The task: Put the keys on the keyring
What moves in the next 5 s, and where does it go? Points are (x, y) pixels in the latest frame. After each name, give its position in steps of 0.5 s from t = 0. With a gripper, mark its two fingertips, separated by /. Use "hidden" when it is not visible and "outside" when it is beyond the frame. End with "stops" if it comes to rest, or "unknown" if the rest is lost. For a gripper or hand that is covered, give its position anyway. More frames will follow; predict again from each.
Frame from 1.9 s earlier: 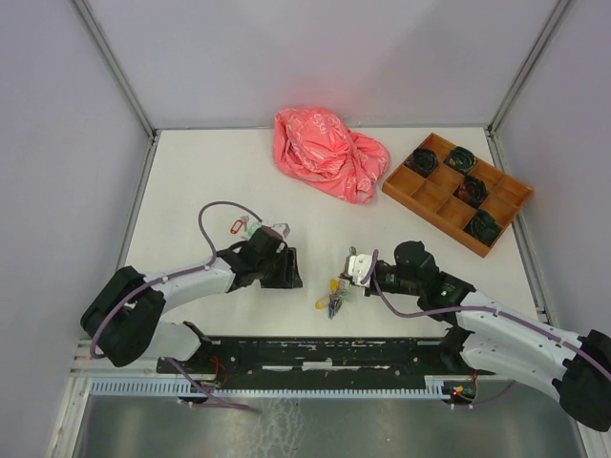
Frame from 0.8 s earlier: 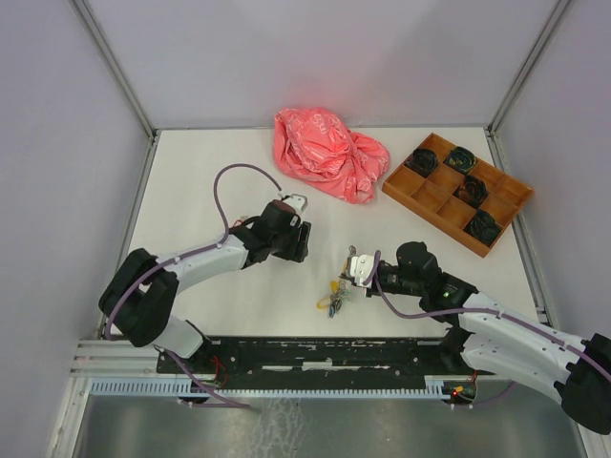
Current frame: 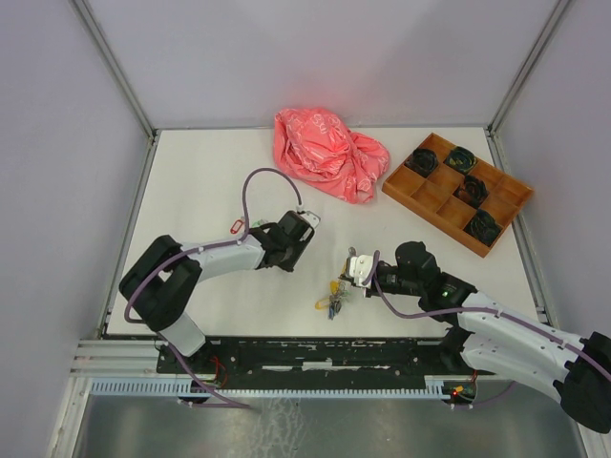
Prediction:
robot's left gripper: (284, 258)/(290, 262) (288, 261)/(288, 261) (292, 269)/(292, 269) (285, 261)/(297, 267) (277, 268)/(291, 273) (284, 261)/(297, 266) (288, 267)/(294, 269) (292, 266)/(295, 267) (295, 266)/(295, 266) stops

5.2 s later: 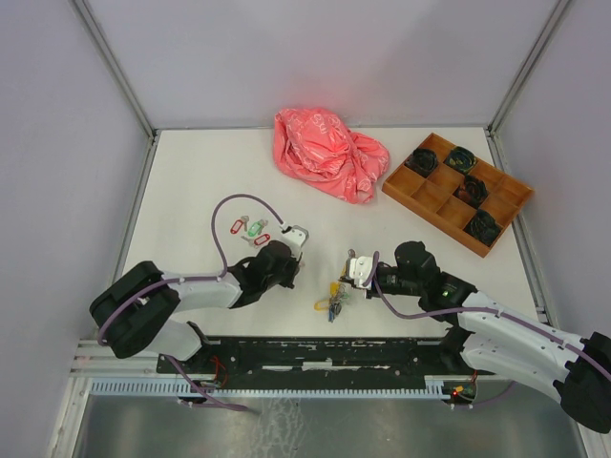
large keyring with coloured keys: (339, 285) (339, 285) (339, 285) (336, 282) (329, 262) (326, 268) (330, 273) (333, 275) (328, 277) stops
key with yellow tag: (298, 265) hidden (298, 259) (302, 248) (312, 250) (318, 261) (318, 263) (315, 264) (312, 274) (312, 281) (316, 282)
robot's left gripper: (296, 268)/(298, 268) (299, 265)/(299, 266) (296, 261)/(296, 261) (299, 249)/(299, 249) (309, 255)/(309, 255) (315, 266)/(315, 266) (316, 270)/(316, 270) (308, 268)/(308, 268) (305, 277)/(306, 277) (315, 262)/(321, 269) (326, 270)/(327, 272)
robot's right gripper: (340, 279)/(340, 279) (340, 279)/(340, 279) (340, 280)/(340, 280) (336, 274)/(336, 274) (329, 254)/(329, 254) (327, 263)/(327, 263) (326, 268)/(326, 268) (336, 260)/(336, 260) (335, 265)/(335, 265) (334, 265)/(334, 265) (330, 267)/(330, 267)

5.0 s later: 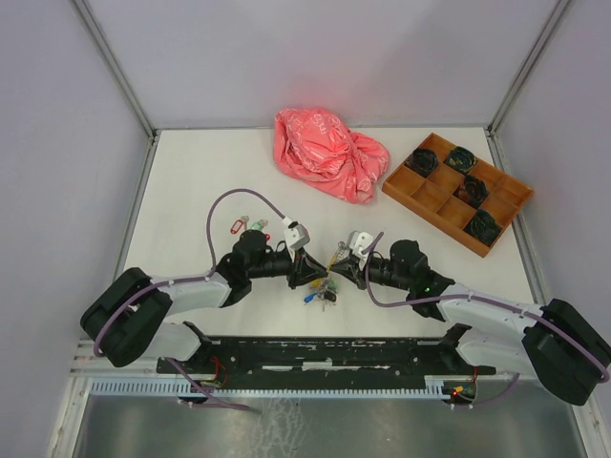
key with yellow tag: (316, 282) (317, 283) (317, 285) (316, 288) (316, 289) (313, 291) (297, 294) (287, 275) stops
robot's left gripper: (327, 270)/(328, 273) (328, 273)/(328, 275) (327, 274)/(327, 276) (325, 267)/(326, 274) (326, 277)/(326, 280) (325, 277)/(325, 277) (323, 274)/(323, 274) (315, 265)/(319, 269) (322, 276)/(329, 280) (335, 272)/(341, 274) (333, 275)/(340, 277)
robot's right gripper: (330, 267)/(330, 267) (328, 269)/(328, 269) (328, 273)/(328, 273) (328, 274)/(328, 274) (328, 277)/(328, 277) (329, 275)/(329, 275) (333, 279)/(334, 271) (332, 275)/(348, 251) (339, 264)/(364, 249) (350, 267)/(377, 258) (348, 264)/(376, 255)

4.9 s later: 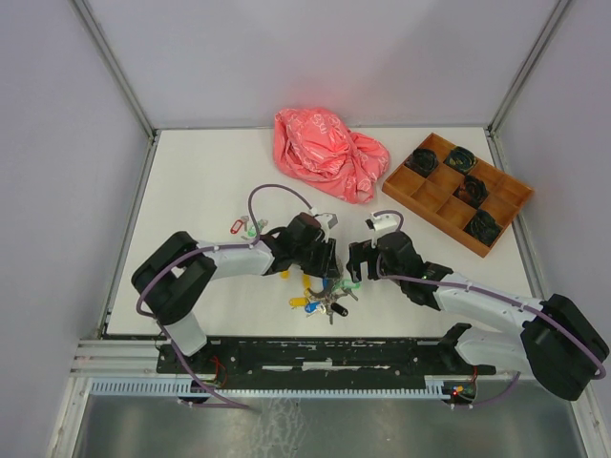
large keyring with coloured keys: (323, 286) (323, 286) (323, 287) (321, 289) (318, 286) (315, 281) (313, 284) (312, 284) (310, 284) stops
robot's left gripper: (332, 274)/(339, 276) (336, 278)/(339, 279) (335, 280)/(340, 282) (335, 282)/(335, 282) (329, 276)/(329, 276) (322, 275)/(322, 275) (322, 276)/(322, 276) (321, 278)/(321, 278) (319, 278)/(319, 278) stops
robot's right gripper: (348, 264)/(376, 255) (348, 264)/(376, 255) (348, 265)/(376, 256) (347, 265)/(374, 256) (345, 261)/(370, 245) (333, 279)/(344, 258) (326, 285)/(331, 262) (322, 277)/(324, 265) (322, 276)/(322, 271) stops

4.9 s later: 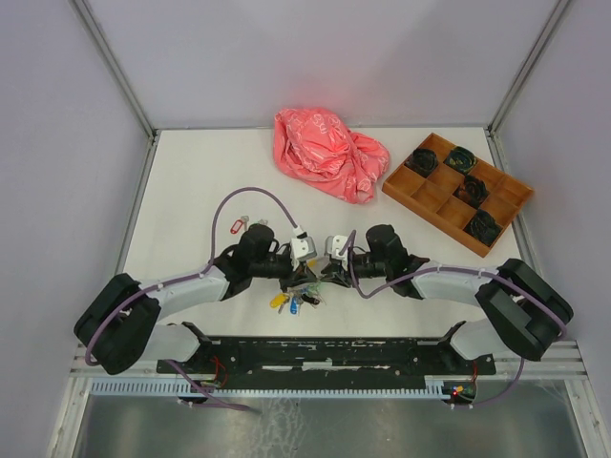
robot's left gripper: (316, 279)/(316, 279) (318, 280)/(318, 280) (317, 279)/(318, 281) (316, 280)/(317, 283) (306, 278)/(313, 288) (303, 274)/(312, 284) (316, 264)/(322, 270) (313, 274)/(316, 277) (313, 277)/(315, 279) stops
robot's right gripper: (321, 279)/(321, 273) (320, 278)/(320, 276) (322, 281)/(322, 281) (324, 281)/(324, 281) (327, 276)/(327, 276) (328, 277)/(331, 269) (331, 278)/(341, 268) (324, 283)/(329, 281) stops

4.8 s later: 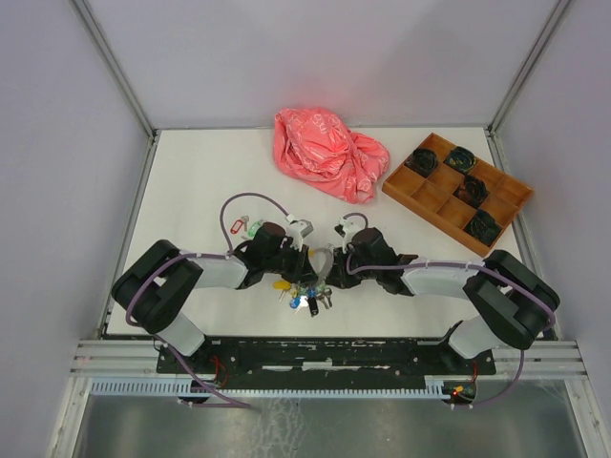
large keyring with coloured keys: (311, 281) (311, 281) (311, 281) (312, 281) (323, 273) (332, 266) (327, 265) stops
key with yellow tag: (282, 284) (282, 285) (284, 285) (284, 285) (284, 277) (284, 270) (319, 283) stops
robot's left gripper: (316, 277)/(317, 278) (317, 279)/(318, 279) (318, 279)/(319, 279) (318, 279)/(318, 279) (311, 253)/(313, 255) (302, 230)/(309, 241) (315, 247)/(319, 262) (321, 251)/(323, 261) (323, 253)/(325, 261) stops
robot's right gripper: (327, 280)/(327, 280) (327, 280)/(331, 278) (326, 280)/(330, 278) (327, 280)/(327, 280) (328, 261)/(328, 261) (333, 251)/(333, 251) (327, 253)/(327, 253) (325, 253)/(325, 253) stops

